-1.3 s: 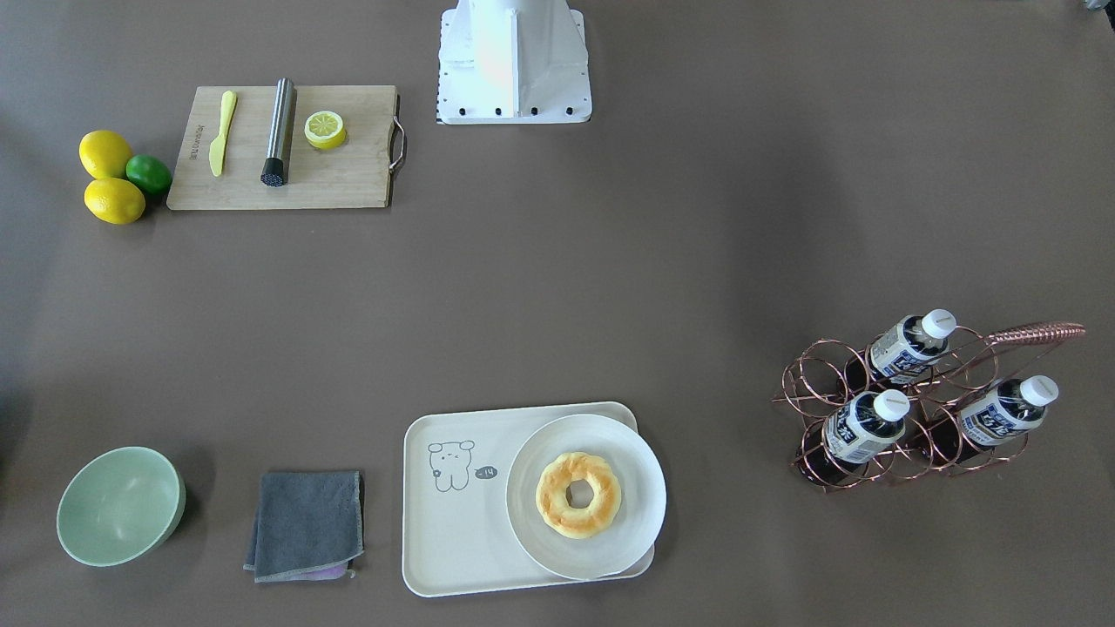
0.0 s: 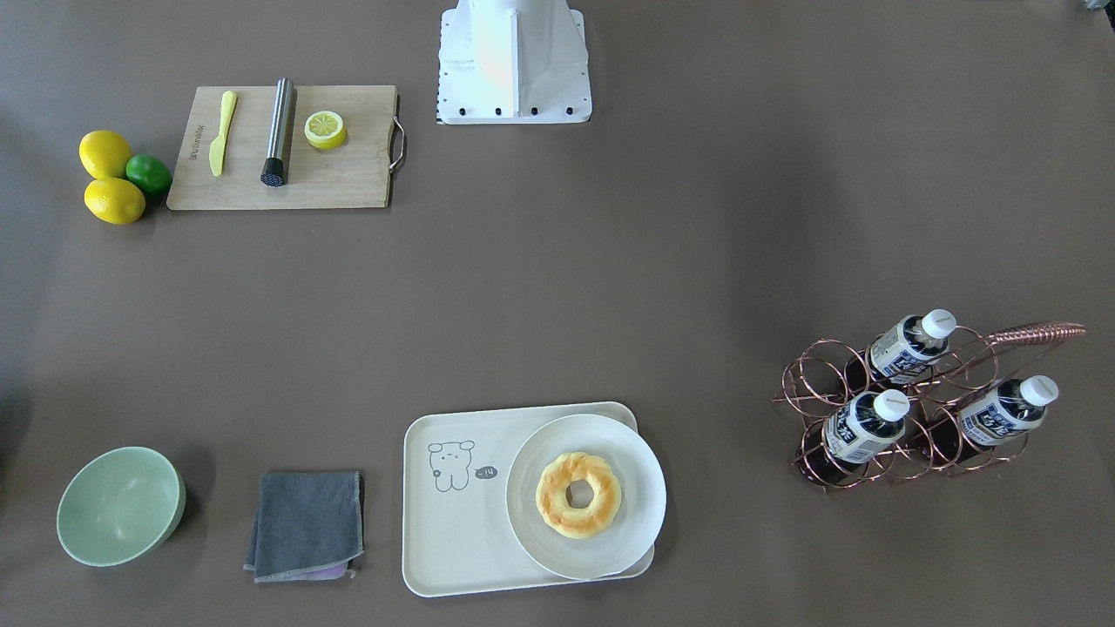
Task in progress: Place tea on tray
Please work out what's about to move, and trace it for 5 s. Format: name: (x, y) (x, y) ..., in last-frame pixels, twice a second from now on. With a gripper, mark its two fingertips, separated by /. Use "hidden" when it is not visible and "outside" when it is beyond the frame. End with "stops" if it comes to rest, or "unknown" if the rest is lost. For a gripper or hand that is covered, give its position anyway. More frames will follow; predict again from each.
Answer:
robot's left gripper: outside outside outside outside outside outside/(1112, 205) (1105, 236)/(1024, 221) (978, 262)/(908, 258) (979, 301)/(906, 301) (976, 314)/(908, 313) (955, 321)/(918, 321)

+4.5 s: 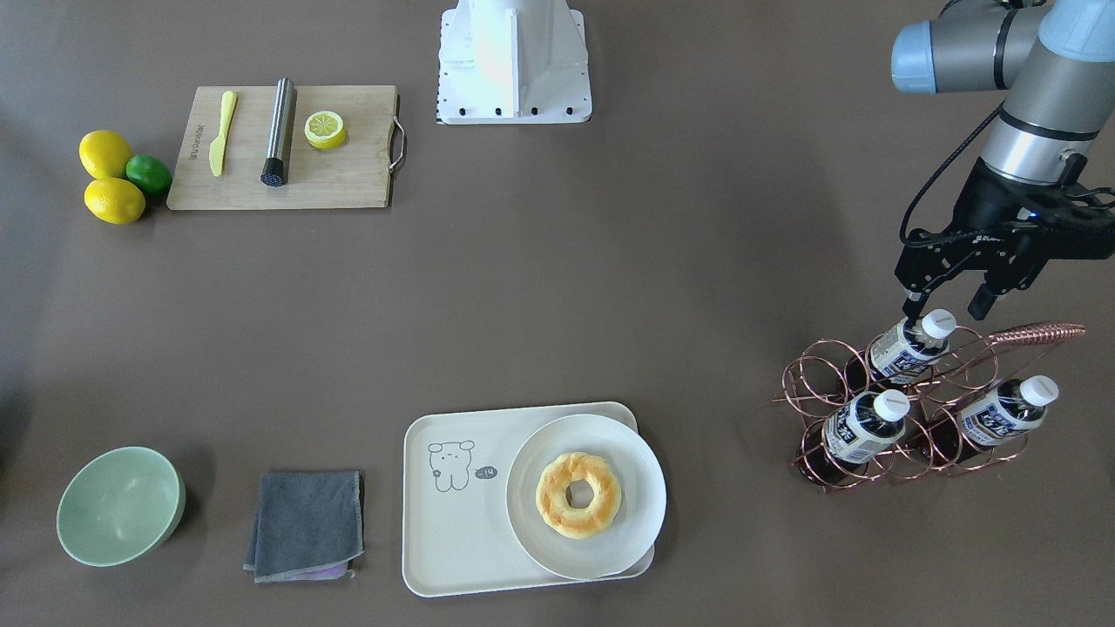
tea bottle with white cap: (899, 352) (899, 352) (899, 352) (904, 350) (918, 344) (948, 326) (935, 300) (913, 274) (779, 258) (645, 242) (528, 230)
robot's left gripper: (975, 314)/(908, 314) (955, 321)/(918, 321) (955, 325)/(920, 326) (942, 321)/(916, 321) (961, 310)/(935, 309) (1045, 294)/(1014, 293) (1073, 256)/(1037, 255) (990, 224)/(956, 221) (832, 188)/(801, 188) (649, 184)/(620, 186) (538, 183)/(511, 185)

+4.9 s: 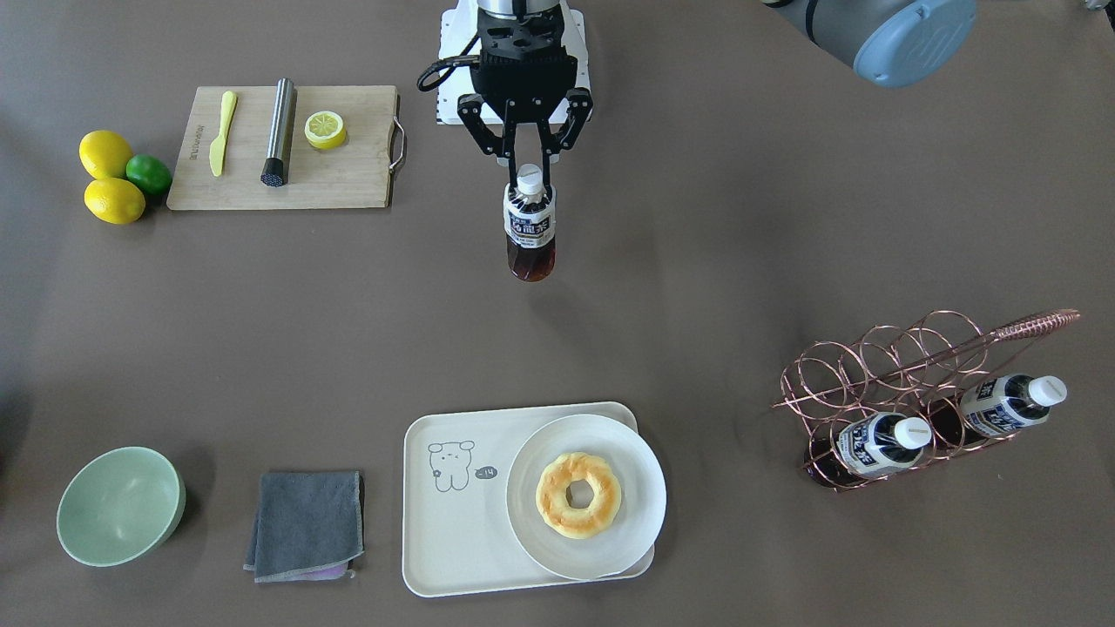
robot's left gripper: (544, 182)/(517, 184) (523, 197)/(498, 198) (533, 204)/(503, 205) (550, 186)/(478, 184) (585, 194)/(510, 193) (706, 239)/(627, 245) (888, 257)/(798, 269) outside/(1058, 285) outside outside outside
robot's right gripper: outside outside outside outside outside outside outside outside outside (166, 285)/(67, 298) (274, 241)/(188, 248)

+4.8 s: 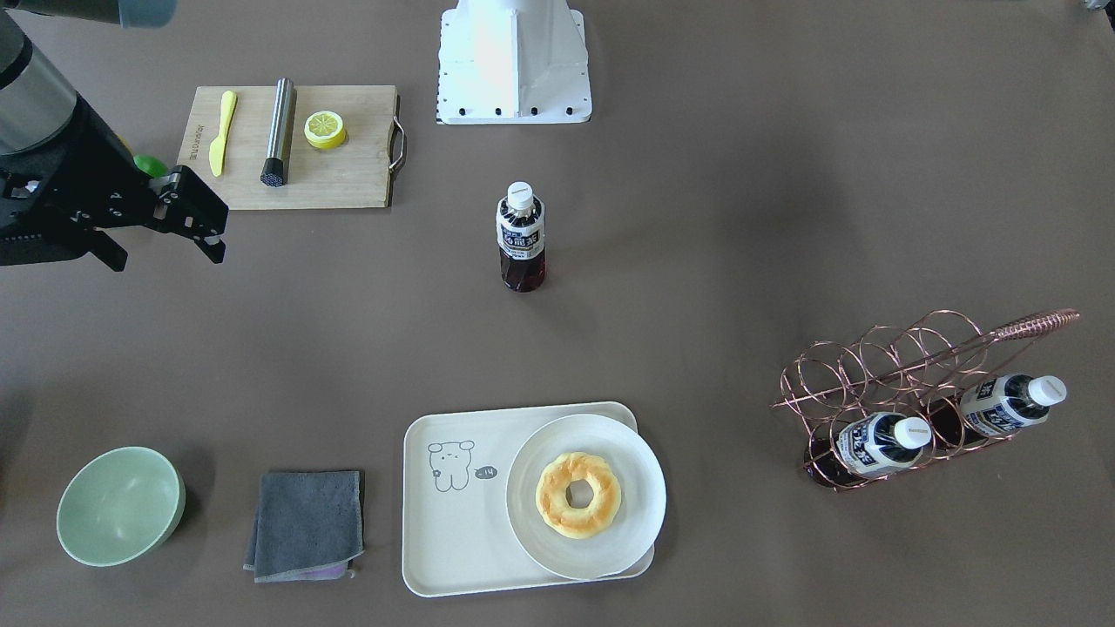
tea bottle with white cap: (521, 240) (521, 240) (521, 240) (521, 240) (521, 240) (521, 240) (521, 240) (521, 240) (521, 240) (515, 246) (483, 275)
robot's right gripper: (217, 256)/(127, 265) (378, 222)/(298, 228) (479, 197)/(404, 202) (532, 190)/(460, 196) (542, 191)/(473, 196) (541, 192)/(496, 196) (536, 198)/(498, 201) (536, 204)/(497, 206) (540, 199)/(501, 201) (533, 201)/(508, 203) (537, 204)/(510, 206)

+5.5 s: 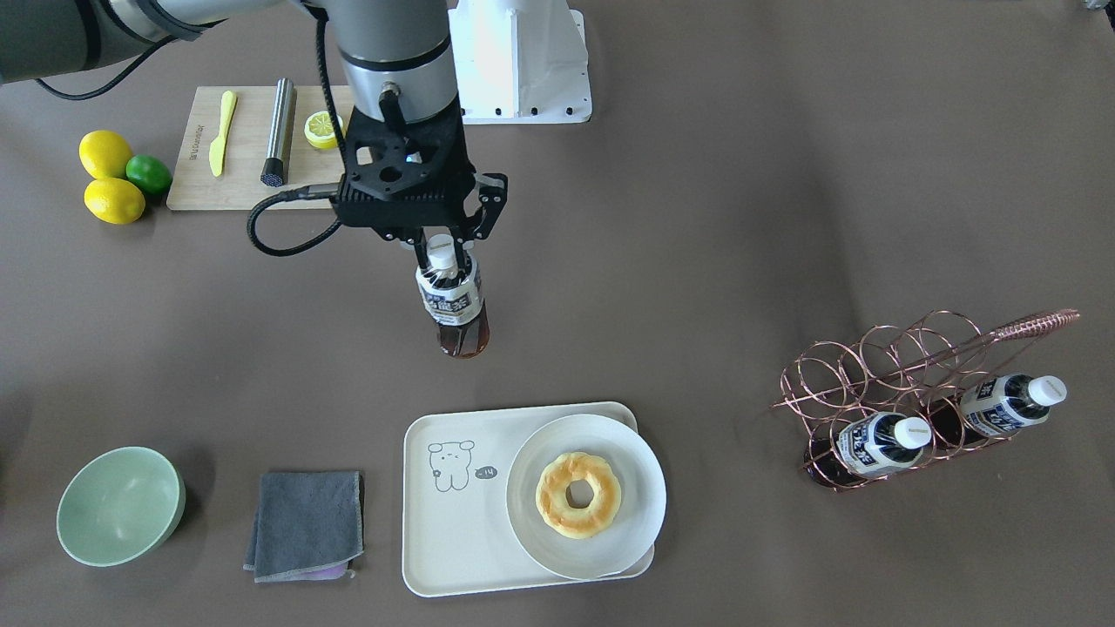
tea bottle with white cap: (453, 301) (425, 408) (414, 476) (431, 488) (439, 493) stops
robot's right gripper: (468, 253)/(437, 254) (415, 372)/(382, 372) (413, 448)/(381, 449) (440, 457)/(410, 459) (448, 461)/(410, 464) (479, 443)/(391, 450) (442, 328)/(344, 333) (160, 319)/(56, 322) outside outside outside

